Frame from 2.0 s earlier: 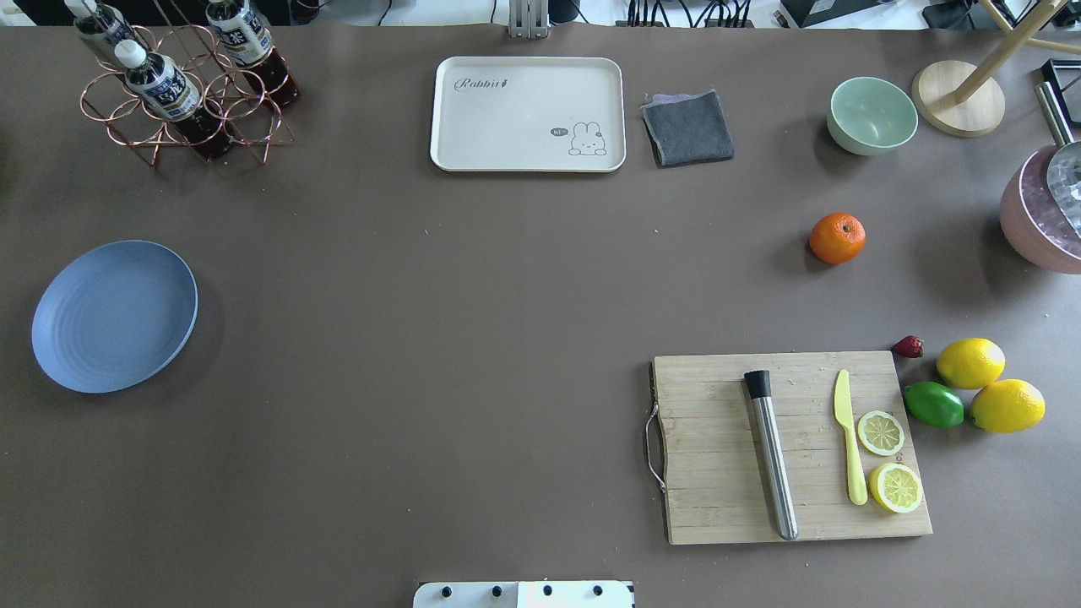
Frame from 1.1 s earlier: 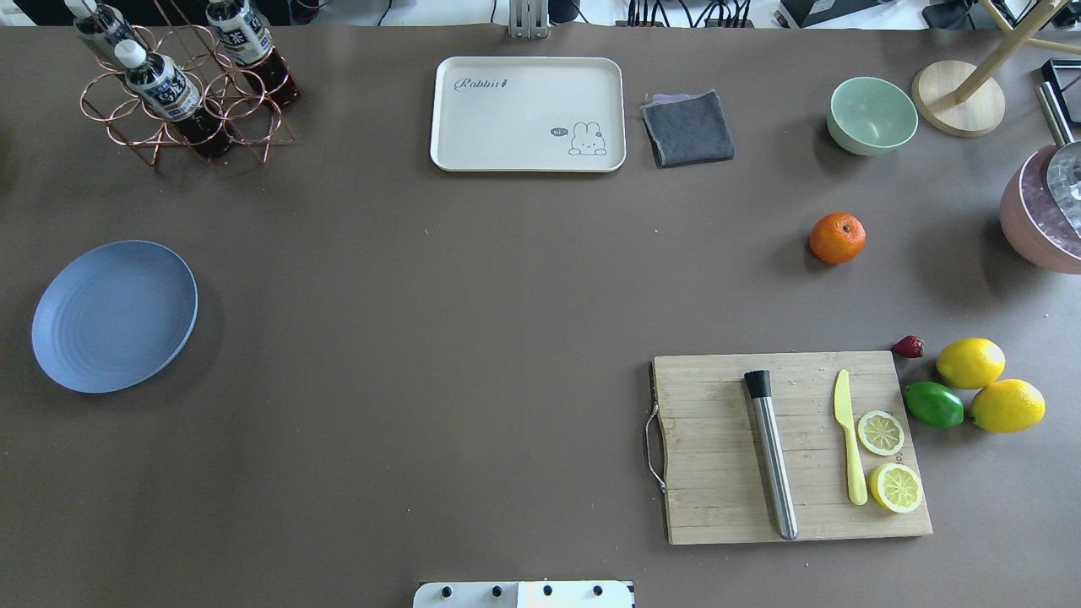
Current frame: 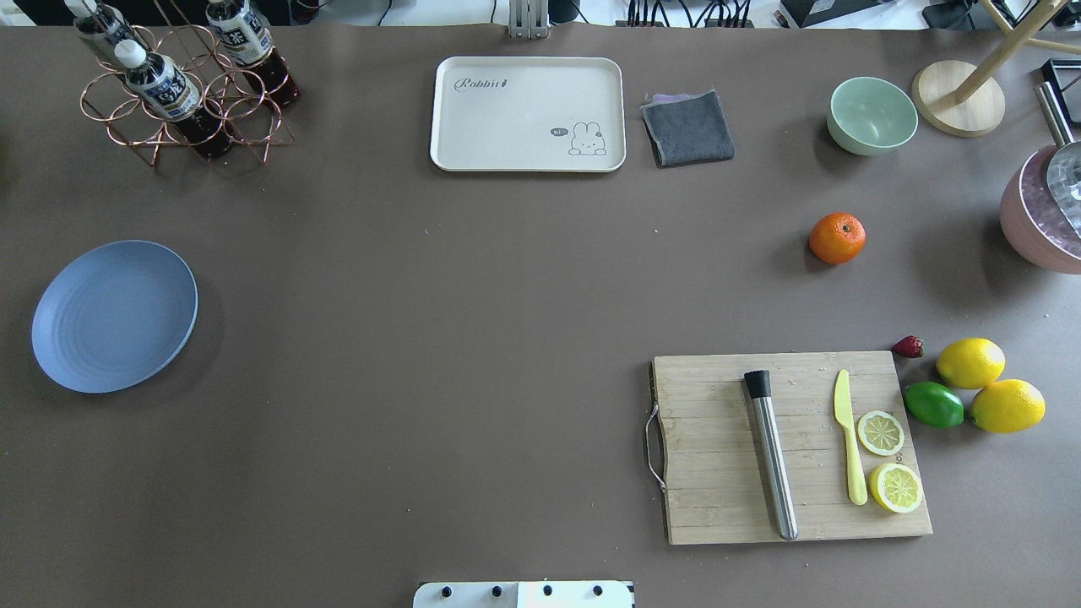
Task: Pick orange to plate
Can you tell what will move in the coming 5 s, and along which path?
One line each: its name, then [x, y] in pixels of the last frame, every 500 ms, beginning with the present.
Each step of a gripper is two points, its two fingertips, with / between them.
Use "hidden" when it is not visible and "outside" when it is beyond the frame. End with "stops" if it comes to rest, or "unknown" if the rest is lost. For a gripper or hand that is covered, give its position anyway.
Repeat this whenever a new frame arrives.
blue plate: [115, 316] [115, 316] [115, 316] [115, 316] [115, 316] [115, 316] [115, 316] [115, 316] [137, 313] [224, 252] [379, 231]
robot's left gripper: outside outside outside outside outside outside/[27, 311] [8, 304]/[45, 309] [40, 300]/[66, 304] [70, 299]/[71, 299] [155, 257]/[157, 257] [302, 235]/[304, 235]
robot's right gripper: outside outside outside [1042, 239]/outside [932, 239]/[999, 238] [915, 242]/[982, 242] stops

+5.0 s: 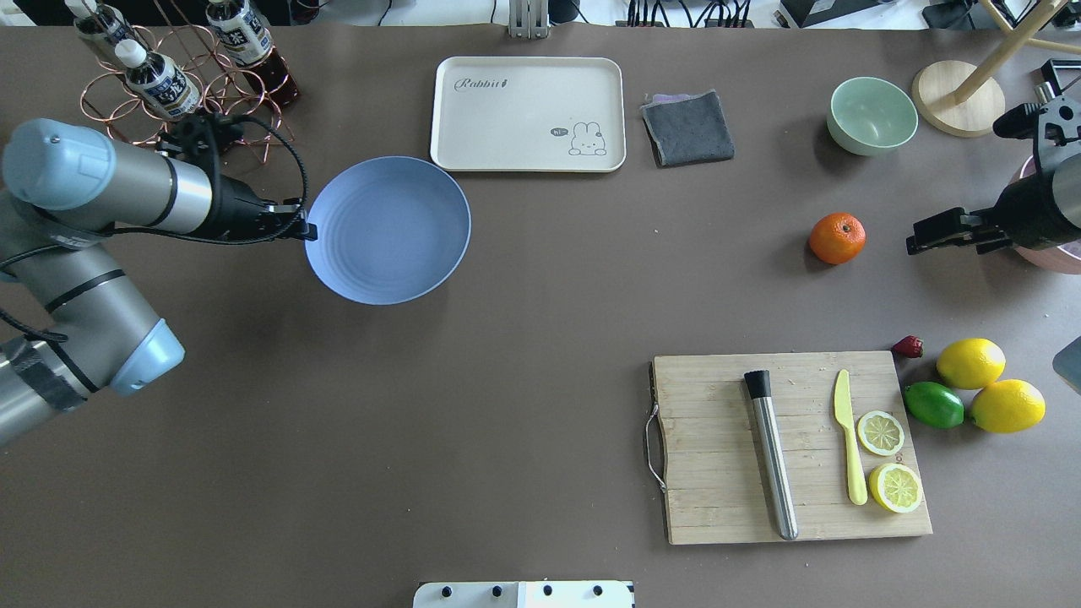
blue plate: [389, 230] [489, 274] [536, 299] [542, 306] stops
orange: [836, 238] [836, 238] [836, 238] [836, 238] [836, 238] [838, 238] [839, 238] [812, 234] [723, 227] [615, 260] [557, 283]
robot's left gripper: [310, 235]/[311, 234] [428, 271]/[430, 271] [465, 311]/[474, 310] [416, 290]/[464, 282] [292, 237]/[354, 229] [275, 232]/[338, 225] stops
robot's right gripper: [910, 247]/[977, 247] [909, 249]/[975, 248] [900, 251]/[966, 249] [850, 229]/[914, 227] [819, 215]/[880, 213] [816, 231]/[875, 229] [813, 243]/[870, 239] [802, 242]/[848, 240] [695, 229]/[742, 233] [569, 248]/[618, 258] [526, 290]/[574, 300]

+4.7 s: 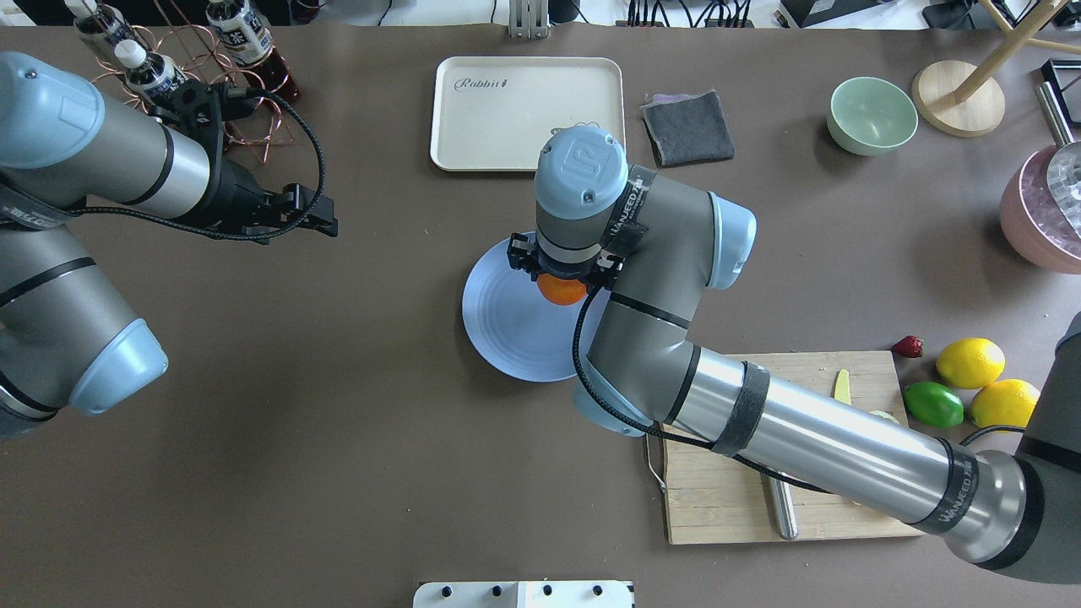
orange: [562, 279] [552, 288] [541, 297] stops
robot's left gripper: [273, 237]/[335, 230] [273, 237]/[336, 230] [274, 238]/[336, 231] [252, 236]/[314, 229] [37, 188]/[99, 197] outside outside outside outside outside outside
robot's right gripper: [539, 274]/[588, 284] [524, 296]/[572, 306] [507, 291]/[565, 304] [503, 246]/[568, 261] [585, 209]/[654, 219] [721, 188]/[791, 187] [985, 209]/[1056, 192] outside outside outside outside

